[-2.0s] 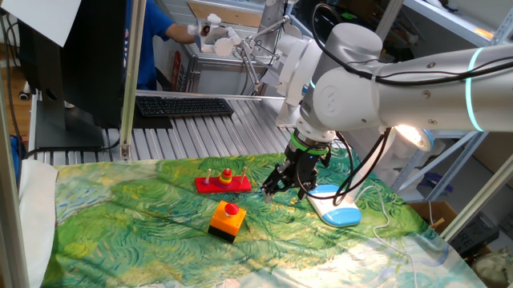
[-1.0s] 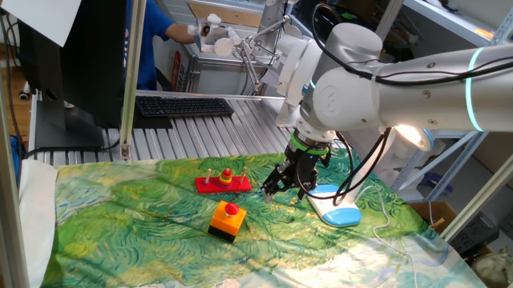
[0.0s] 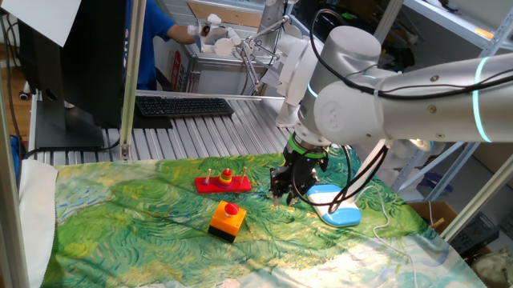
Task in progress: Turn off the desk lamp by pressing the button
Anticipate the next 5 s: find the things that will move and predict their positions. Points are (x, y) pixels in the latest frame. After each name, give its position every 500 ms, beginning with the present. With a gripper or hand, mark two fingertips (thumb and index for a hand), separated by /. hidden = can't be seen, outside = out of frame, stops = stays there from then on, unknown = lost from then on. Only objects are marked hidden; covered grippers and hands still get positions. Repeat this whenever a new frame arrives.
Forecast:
human hand: (208, 28)/(212, 27) (207, 28)/(211, 27) (207, 28)/(211, 27) (207, 28)/(211, 27) (207, 28)/(211, 27) (207, 28)/(211, 27) (208, 29)/(212, 28) (209, 30)/(213, 29) (211, 31)/(215, 30) (215, 30)/(219, 29) (219, 30)/(223, 29)
gripper: (272, 204)/(290, 203) (280, 204)/(281, 204) (280, 204)/(281, 204) (280, 204)/(281, 204) (280, 204)/(281, 204) (280, 204)/(281, 204) (281, 205)/(281, 205) (281, 205)/(281, 205) (287, 203)/(287, 203) (293, 190)/(293, 190) (298, 183)/(298, 183)

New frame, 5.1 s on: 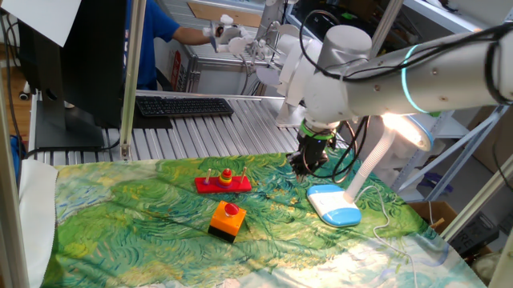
human hand: (220, 30)/(224, 30) (221, 34)/(225, 33) (221, 30)/(225, 29) (213, 14)/(217, 12) (206, 10)/(210, 9) (197, 10)/(201, 9) (197, 11)/(201, 10) (200, 13)/(204, 11) (202, 15)/(206, 14) (205, 19)/(209, 17) (206, 21)/(210, 20)
gripper: (299, 181)/(299, 181) (299, 186)/(299, 186) (300, 184)/(300, 184) (300, 185)/(300, 185) (301, 185)/(301, 185) (300, 185)/(300, 185) (301, 184)/(301, 184) (301, 183)/(304, 182) (306, 187)/(311, 185) (304, 191)/(314, 188) (304, 196)/(320, 191)

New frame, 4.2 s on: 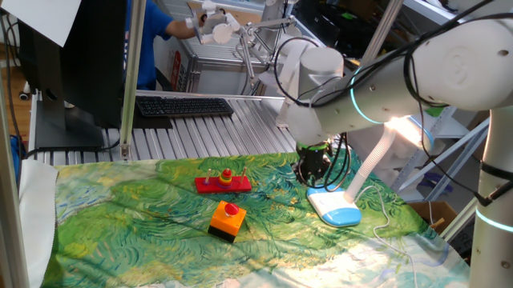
human hand: (204, 17)/(208, 15) (205, 20)/(209, 18) (207, 23)/(211, 21) (208, 26)/(212, 24) (209, 27)/(213, 25) (209, 28)/(213, 26) (209, 29)/(213, 27) (210, 30)/(214, 28) (210, 30)/(214, 29) (210, 30)/(214, 29) (208, 26)/(212, 25)
gripper: (306, 188)/(312, 186) (304, 194)/(317, 191) (304, 196)/(320, 191) (305, 197)/(321, 192) (305, 199)/(321, 195) (305, 200)/(321, 197) (305, 201)/(321, 198) stops

